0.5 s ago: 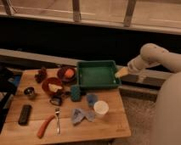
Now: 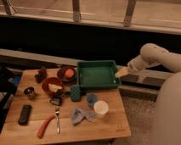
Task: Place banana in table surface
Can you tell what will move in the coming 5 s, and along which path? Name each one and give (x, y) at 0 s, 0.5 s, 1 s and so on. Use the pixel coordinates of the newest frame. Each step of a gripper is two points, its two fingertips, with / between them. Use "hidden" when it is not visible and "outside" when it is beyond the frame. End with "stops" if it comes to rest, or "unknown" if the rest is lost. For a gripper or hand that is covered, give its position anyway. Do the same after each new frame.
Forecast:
robot's right gripper: (118, 76)/(132, 72) (118, 76)/(132, 72) (118, 76)/(132, 72) (118, 76)/(132, 72) (111, 75)/(124, 68) (94, 77)/(103, 68) (85, 82)/(95, 71) (80, 84)/(88, 72) (62, 87)/(70, 73) (56, 87)/(63, 73) (53, 87)/(59, 74)

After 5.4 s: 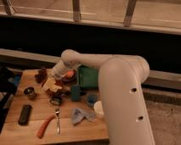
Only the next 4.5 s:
pale yellow banana: (55, 88) (55, 88) (54, 88) (54, 88) (53, 87) (49, 84) (46, 81) (43, 94) (41, 97) (40, 98)
robot's right gripper: (46, 89)/(52, 75) (48, 92)/(53, 80) (53, 92)/(59, 80) (54, 91)/(58, 84) (55, 87)/(56, 86) (53, 80)/(53, 79) (49, 81)/(49, 80) (45, 93)/(45, 92) (43, 99)/(43, 93) (43, 102)/(44, 92)

